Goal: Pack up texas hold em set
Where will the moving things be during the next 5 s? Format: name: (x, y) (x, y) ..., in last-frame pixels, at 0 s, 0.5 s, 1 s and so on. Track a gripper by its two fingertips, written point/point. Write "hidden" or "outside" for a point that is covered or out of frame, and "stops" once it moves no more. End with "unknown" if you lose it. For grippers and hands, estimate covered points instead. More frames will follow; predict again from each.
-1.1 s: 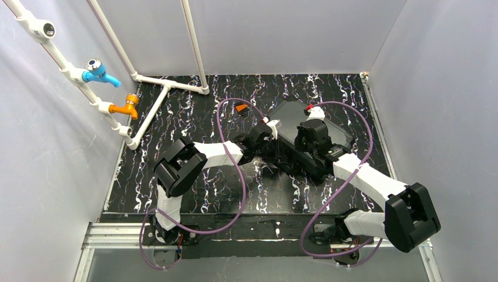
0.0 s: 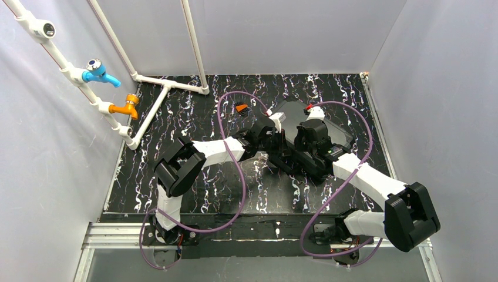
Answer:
left gripper: (280, 150)/(283, 152) (279, 150)/(283, 152) (275, 154)/(278, 156) (276, 154)/(279, 156) (275, 159)/(278, 161) (258, 149)/(272, 150) (240, 138)/(266, 139) (219, 129)/(254, 131) (180, 129)/(222, 135) (165, 138)/(210, 148) (164, 138)/(210, 147)
right gripper: (298, 140)/(301, 143) (297, 140)/(300, 143) (297, 140)/(300, 143) (296, 140)/(300, 143) (296, 140)/(300, 143) (292, 138)/(302, 144) (288, 136)/(303, 146) (284, 133)/(305, 146) (285, 127)/(306, 143) (286, 124)/(307, 141) (286, 119)/(307, 137)

